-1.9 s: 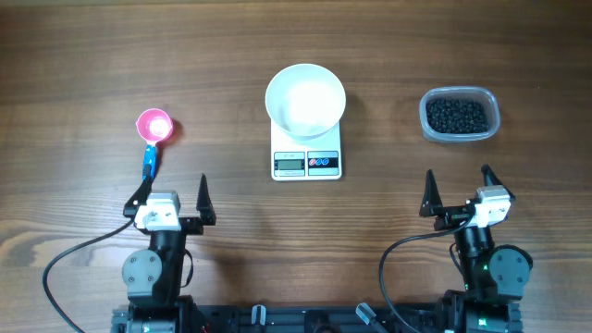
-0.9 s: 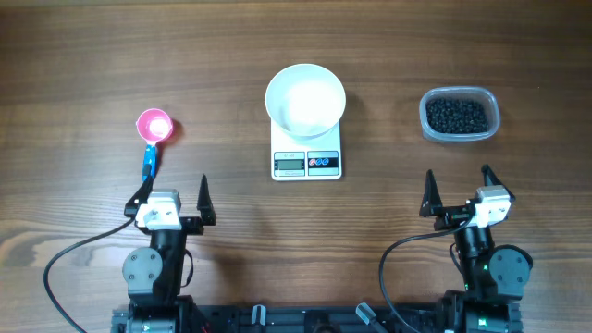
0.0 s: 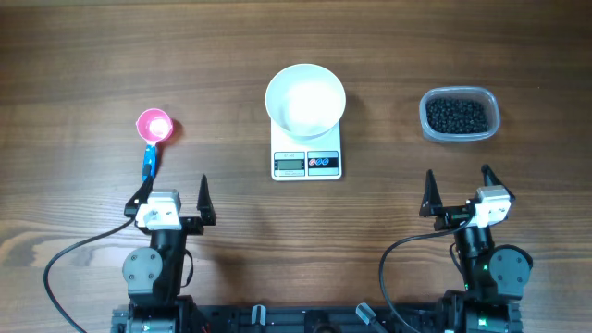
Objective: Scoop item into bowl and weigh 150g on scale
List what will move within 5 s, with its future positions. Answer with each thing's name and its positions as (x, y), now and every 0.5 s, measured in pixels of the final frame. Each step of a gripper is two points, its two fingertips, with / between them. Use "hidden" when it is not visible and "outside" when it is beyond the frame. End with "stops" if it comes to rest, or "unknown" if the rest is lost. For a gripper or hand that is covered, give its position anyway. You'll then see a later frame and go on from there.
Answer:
pink scoop with blue handle: (153, 139) (153, 139) (153, 139) (153, 139) (153, 139) (153, 139) (155, 132) (171, 93) (211, 50) (261, 63) (292, 72)
robot's left gripper: (152, 177)/(203, 178) (152, 177)/(203, 178) (153, 161)/(207, 167) (158, 76)/(208, 82) (116, 100)/(155, 91) (129, 130)/(150, 124) (154, 124)/(158, 123) (121, 78)/(121, 78) (233, 57)/(233, 57) (271, 78)/(271, 78) (278, 83)/(278, 83)
robot's right gripper: (430, 171)/(482, 166) (430, 171)/(482, 166) (418, 172)/(465, 162) (423, 125)/(468, 121) (412, 111)/(450, 112) (412, 111)/(449, 112) (414, 111)/(447, 113) (417, 94)/(447, 97) (340, 76)/(364, 75) (311, 80)/(328, 80) (308, 85)/(318, 85)

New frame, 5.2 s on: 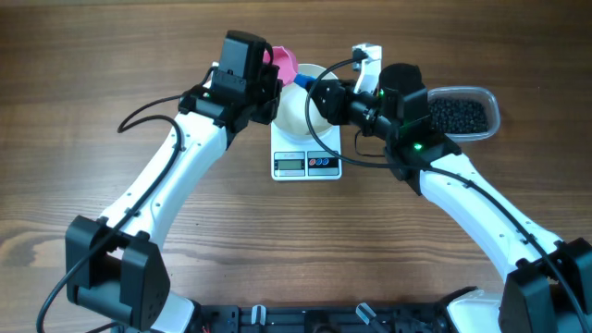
pink scoop with blue handle: (293, 73) (295, 75) (296, 76) (303, 75) (324, 71) (367, 75) (427, 91) (475, 103) stops
robot's left gripper: (278, 84)/(278, 84) (281, 87)/(281, 87) (281, 87)/(281, 87) (281, 96)/(286, 72) (280, 75)/(296, 53) (279, 75)/(318, 62) (303, 123)/(303, 123) (324, 170)/(324, 170) (318, 161)/(318, 161) stops
robot's right gripper: (308, 85)/(317, 85) (309, 84)/(316, 84) (312, 84)/(314, 84) (313, 84)/(314, 84) (337, 75)/(338, 75) (398, 83)/(399, 83) (482, 103)/(483, 103) (484, 107)/(485, 108) stops

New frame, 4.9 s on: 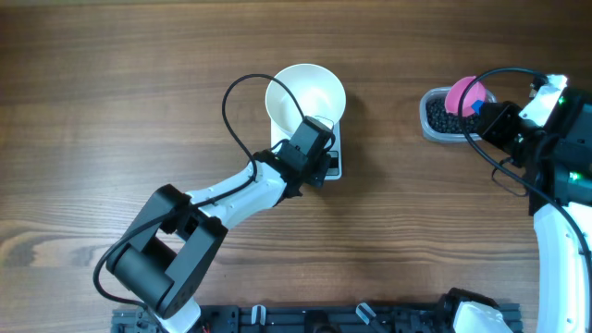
robot's left gripper: (314, 159)/(314, 159) (315, 162)/(315, 162) (316, 161)/(316, 161) (299, 155)/(299, 155) (274, 152)/(274, 152) (250, 147)/(250, 147) (251, 149)/(251, 149) (248, 144)/(259, 155) (241, 135)/(271, 165) stops

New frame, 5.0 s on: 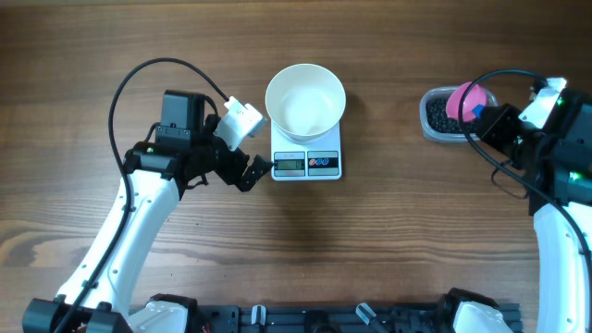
pink scoop with blue handle: (475, 108) (471, 111) (483, 107) (505, 98) (500, 98) (493, 95) (477, 102) (460, 107) (465, 115) (481, 113) (433, 94)
robot's right gripper: (484, 113)/(486, 113) (483, 115)/(484, 115) (495, 110)/(496, 111) (525, 95)/(527, 96) (503, 91)/(504, 92) (502, 83)/(503, 83) (480, 95)/(482, 95) (455, 105)/(456, 105) (480, 113)/(481, 114) (501, 114)/(501, 115) (449, 92)/(450, 93)

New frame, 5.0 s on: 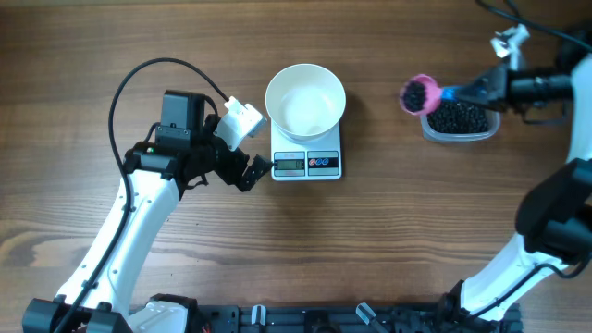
pink scoop with blue handle: (433, 94) (390, 88) (347, 82) (321, 78) (314, 76) (348, 83) (440, 100) (482, 108) (481, 109) (473, 109) (465, 110)
robot's right gripper: (449, 92)/(450, 93) (352, 81)/(353, 81) (326, 88)/(327, 87) (333, 81)/(334, 80) (315, 84)/(316, 83) (366, 53)/(368, 52) (482, 93)/(484, 93) (494, 95)/(496, 95) (474, 105)/(476, 105) (459, 108)/(461, 108) (472, 106)/(473, 106)

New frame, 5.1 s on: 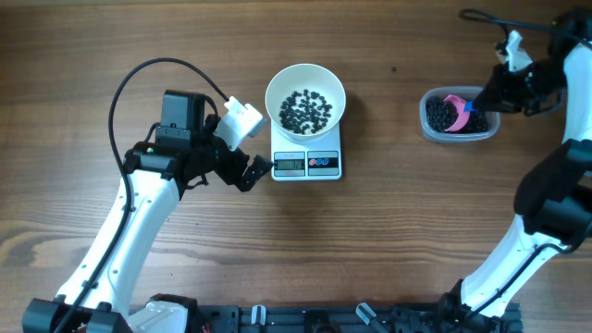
pink scoop with blue handle: (463, 110) (467, 100) (454, 87) (370, 75) (330, 75) (314, 76) (321, 67) (396, 49) (470, 75) (484, 104) (473, 107)
robot's right gripper: (475, 106)/(476, 106) (500, 109)/(501, 109) (478, 89)/(479, 89) (385, 74)/(386, 74) (339, 73)/(340, 72) (325, 73)/(326, 72) (318, 70)/(319, 69) (419, 45)/(421, 44) (485, 82)/(486, 82) (491, 98)/(492, 97) (469, 101)/(470, 101)

